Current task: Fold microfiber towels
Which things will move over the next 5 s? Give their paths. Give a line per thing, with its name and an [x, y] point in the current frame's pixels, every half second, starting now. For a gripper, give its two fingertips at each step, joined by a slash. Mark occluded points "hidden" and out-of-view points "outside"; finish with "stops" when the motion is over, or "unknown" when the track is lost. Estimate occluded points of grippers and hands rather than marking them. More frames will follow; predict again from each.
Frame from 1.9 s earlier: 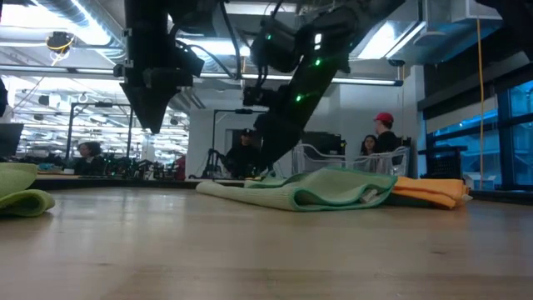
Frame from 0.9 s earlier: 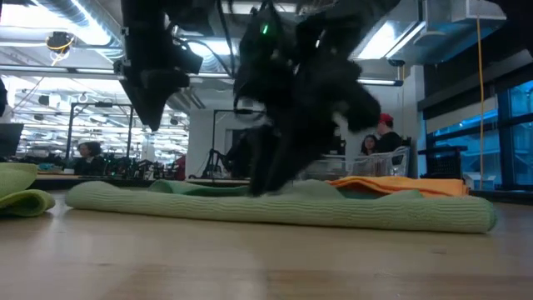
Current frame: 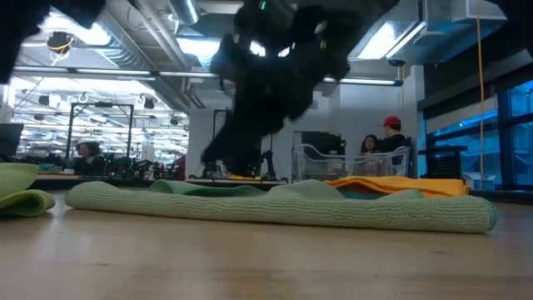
light green microfiber towel: [279, 205] [279, 205] [279, 205] [278, 205] [277, 206] [277, 206] [277, 206] [277, 206] [237, 206] [252, 204] [254, 204]
robot's left gripper: outside [14, 72]/[11, 67] [22, 73]/[20, 68] [25, 73]/[23, 68] [35, 73]/[35, 69] [68, 70]/[69, 65] [148, 93]/[151, 86] [135, 209]/[139, 215] [122, 181]/[122, 189] [178, 189]/[181, 195] [187, 177]/[192, 183]
robot's right gripper: [205, 158]/[203, 162] [186, 173]/[188, 176] [195, 183]/[195, 187] [190, 184]/[194, 187] [203, 169]/[212, 168] [329, 149]/[323, 150] [424, 113]/[415, 117] [455, 107]/[447, 112] [431, 96]/[425, 102] [430, 96]/[423, 102] [423, 97]/[418, 102]

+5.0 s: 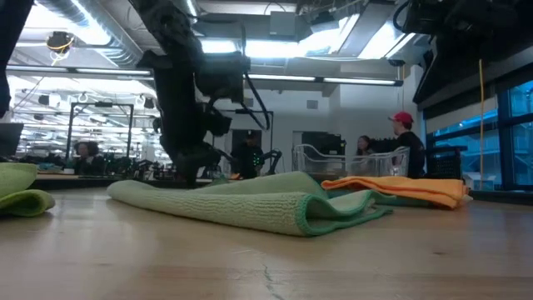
robot's left gripper: [187, 177]/[192, 183] [209, 189]/[214, 190] [183, 196]/[188, 199] [192, 188]/[197, 191] [212, 134]/[217, 131] [207, 130]/[213, 125] [208, 129]/[215, 125] [235, 136]/[236, 139] [247, 174]/[233, 193] [271, 150]/[260, 168] [257, 177]/[236, 197]
robot's right gripper: [423, 97]/[418, 102] [419, 97]/[414, 101] [419, 97]/[414, 101] [416, 96]/[412, 100] [399, 84]/[391, 86] [389, 78]/[379, 82] [381, 91]/[368, 95] [368, 140]/[345, 135] [371, 188]/[343, 178] [371, 195]/[343, 185] [369, 194]/[342, 184]

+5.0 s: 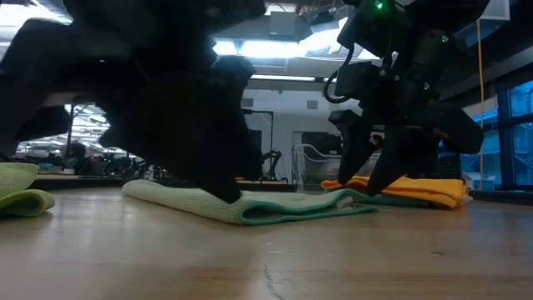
light green microfiber towel: [245, 202] [245, 202] [246, 198] [244, 198] [244, 197] [244, 195] [244, 182] [241, 168] [234, 161] [222, 164] [201, 168]
robot's left gripper: [257, 177]/[236, 197] [253, 204]/[237, 233] [253, 197]/[244, 223] [254, 198]/[245, 224] [255, 198]/[247, 223] [252, 203]/[251, 215] [275, 163]/[275, 163] [270, 119]/[270, 119] [227, 125]/[227, 125] [206, 131]/[206, 131] [171, 127]/[171, 127]
robot's right gripper: [369, 194]/[342, 184] [371, 195]/[343, 185] [392, 194]/[352, 188] [364, 222]/[330, 208] [351, 229]/[336, 222] [346, 227]/[345, 226] [350, 213]/[349, 212] [328, 164]/[327, 164] [290, 132]/[289, 132] [261, 120]/[261, 120] [233, 137]/[233, 136]

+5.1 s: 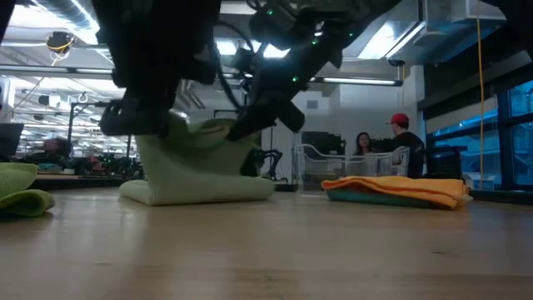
light green microfiber towel: [197, 169] [191, 178] [185, 182] [180, 186] [177, 188] [177, 188] [176, 188] [176, 188] [176, 188] [178, 188] [187, 184]
robot's left gripper: [163, 131]/[163, 131] [153, 142]/[152, 146] [141, 122]/[141, 131] [121, 78]/[128, 79] [77, 119]/[87, 122] [107, 100]/[115, 98] [107, 101]/[115, 99] stops
robot's right gripper: [230, 139]/[230, 138] [229, 146]/[227, 142] [259, 154]/[256, 147] [329, 138]/[318, 146] [280, 100]/[283, 109] [224, 120]/[226, 131] [192, 159]/[199, 167] [187, 175]/[197, 182] [179, 180]/[187, 186] [188, 185]/[188, 186] [218, 169]/[218, 169]

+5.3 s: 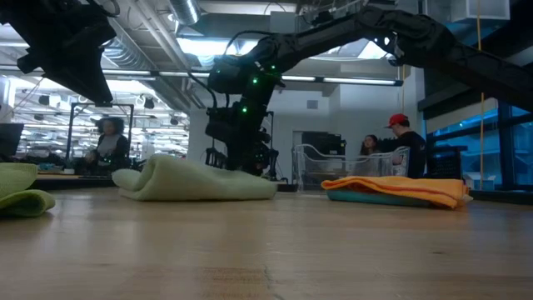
robot's left gripper: [105, 102]/[112, 101] [105, 102]/[112, 101] [107, 100]/[115, 99] [108, 100]/[115, 99] [111, 100]/[119, 98] stops
robot's right gripper: [231, 172]/[231, 172] [228, 145]/[231, 145] [280, 125]/[281, 126] [327, 154]/[324, 154] [353, 151]/[351, 150] [257, 123]/[257, 125] [237, 96]/[239, 99] [225, 80]/[230, 91] [174, 114]/[181, 116] [169, 182]/[178, 169] [171, 191]/[180, 175]

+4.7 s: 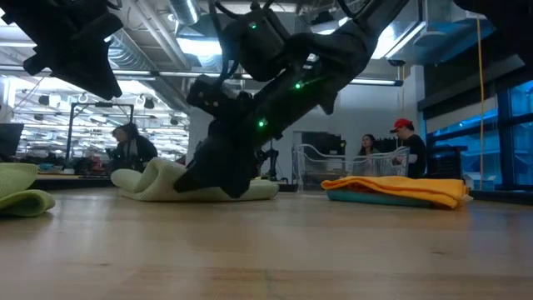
light green microfiber towel: [193, 183] [193, 184] [246, 152] [313, 113] [381, 73] [454, 98] [450, 133] [416, 159] [409, 164] [404, 173] [405, 178]
robot's right gripper: [176, 188]/[186, 172] [167, 205]/[177, 187] [193, 175]/[194, 174] [263, 34]/[264, 34] [358, 18]/[358, 18] [416, 45]/[416, 45] [425, 75]/[425, 75] [383, 116]/[383, 116] [383, 131]/[382, 127] [378, 103]/[379, 94] [368, 105]/[371, 107]

